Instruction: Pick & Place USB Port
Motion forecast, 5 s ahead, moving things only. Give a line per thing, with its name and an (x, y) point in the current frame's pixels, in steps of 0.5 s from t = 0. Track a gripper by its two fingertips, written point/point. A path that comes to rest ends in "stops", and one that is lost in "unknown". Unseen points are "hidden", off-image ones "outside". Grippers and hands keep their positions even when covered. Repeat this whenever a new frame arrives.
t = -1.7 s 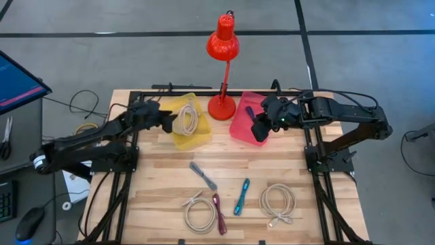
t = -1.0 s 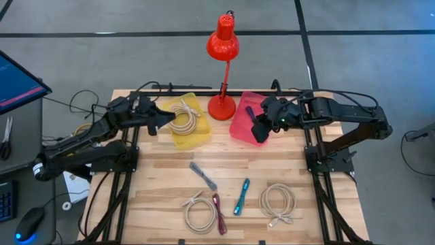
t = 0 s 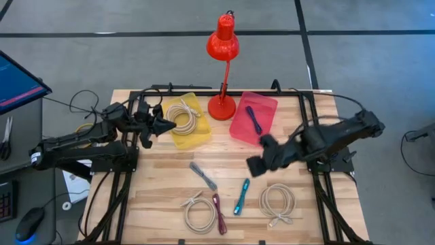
teal USB cable: (242, 197) hidden hidden hidden hidden hidden hidden (247, 124) (254, 116) (255, 107) (254, 116)
robot's right gripper: (251, 168)/(254, 167) (247, 196)/(252, 195) (236, 198)/(245, 196) (237, 200)/(247, 197) (240, 200)/(245, 198) (240, 198)/(241, 198) (240, 158)/(240, 158) (246, 127)/(247, 127) (251, 112)/(251, 112) (253, 107)/(253, 107) (251, 117)/(251, 117)

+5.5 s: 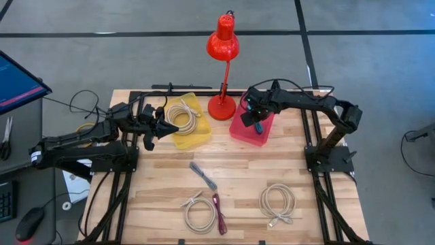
teal USB cable: (254, 118) (246, 124) stops
robot's left gripper: (178, 129)/(178, 129) (179, 129)/(179, 130) (179, 130)/(179, 130) (181, 129)/(181, 129) (187, 137)/(187, 137) (191, 151)/(191, 151) (201, 155)/(200, 157) (202, 157)/(200, 166) (198, 164)/(194, 173) stops
robot's right gripper: (253, 119)/(253, 119) (250, 119)/(253, 118) (240, 119)/(242, 118) (247, 117)/(248, 117) (257, 122)/(257, 121) (262, 125)/(262, 125) stops

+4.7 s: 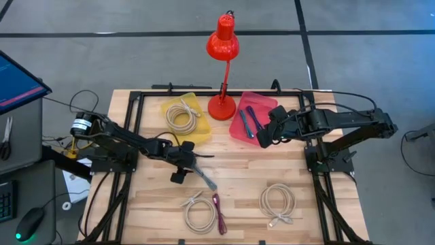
gray USB cable: (203, 176) (207, 174) (212, 165) (219, 143) (220, 121) (220, 116) (220, 115) (220, 115) (227, 116) (246, 115) (258, 113)
robot's left gripper: (196, 164)/(193, 172) (198, 166)/(196, 170) (201, 166)/(201, 167) (206, 146)/(206, 147) (209, 128)/(209, 128) (208, 125)/(208, 125) (208, 125)/(208, 125) (208, 125)/(208, 125) (208, 122)/(208, 123) stops
robot's right gripper: (264, 126)/(264, 126) (264, 126)/(264, 126) (264, 126)/(264, 126) (263, 125)/(264, 125) (244, 125)/(244, 124) (235, 122)/(236, 120) (221, 123)/(226, 116) (220, 111)/(225, 106) (224, 110)/(225, 110) (247, 108)/(248, 108) (256, 106)/(257, 106)

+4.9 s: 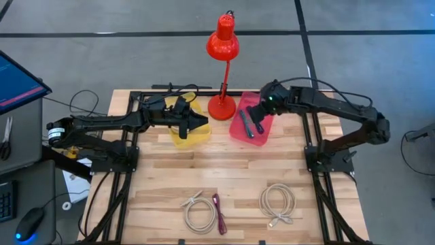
gray USB cable: (259, 112) (256, 118) (255, 125) stops
robot's right gripper: (257, 106)/(257, 106) (253, 111)/(254, 110) (250, 117)/(251, 117) (249, 116)/(252, 114) (251, 107)/(254, 105) (251, 131)/(253, 129) (260, 124)/(261, 122) (285, 111)/(286, 110) (291, 144)/(291, 144) (290, 175)/(290, 175) (303, 199)/(304, 199)

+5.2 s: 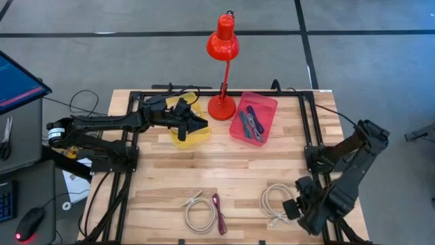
beige coiled cable: (277, 203) (277, 203) (277, 203) (277, 203) (277, 203) (281, 200) (279, 191) (258, 154) (240, 136) (222, 123) (217, 122)
robot's left gripper: (208, 123)/(208, 125) (208, 123)/(208, 125) (208, 123)/(208, 125) (208, 123)/(208, 126) (208, 123)/(208, 126) (208, 123)/(208, 126) (207, 122)/(207, 125) (203, 120)/(202, 122) (203, 119)/(202, 120) stops
robot's right gripper: (301, 201)/(301, 201) (293, 204)/(294, 204) (284, 200)/(293, 198) (284, 197)/(292, 196) (285, 201)/(293, 200) (293, 201)/(294, 201) (288, 187)/(288, 187) (267, 151)/(267, 151) (246, 117)/(246, 117) (230, 115)/(230, 115) (223, 116)/(223, 116)

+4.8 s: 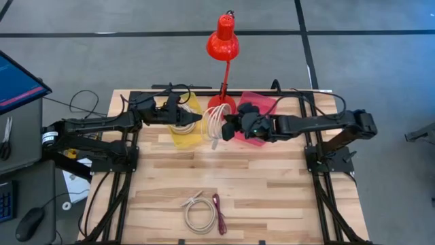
beige coiled cable: (217, 124) (217, 120) (216, 116) (217, 114) (218, 115) (213, 115) (204, 113) (196, 111) (194, 109) (195, 114) (189, 117)
robot's left gripper: (203, 118)/(202, 117) (203, 115)/(202, 115) (203, 115)/(202, 114) (203, 113)/(202, 113) (206, 112)/(206, 112) (204, 115)/(204, 115) (185, 99)/(185, 99) (180, 105)/(180, 105) (181, 105)/(181, 105) (188, 109)/(188, 109) (185, 117)/(185, 117)
robot's right gripper: (224, 117)/(224, 117) (223, 113)/(223, 113) (223, 108)/(223, 108) (223, 107)/(223, 107) (223, 106)/(223, 106) (214, 125)/(218, 121) (226, 131)/(229, 125) (248, 122)/(249, 118) (258, 126)/(261, 122) (258, 122)/(261, 120) (258, 122)/(261, 120)

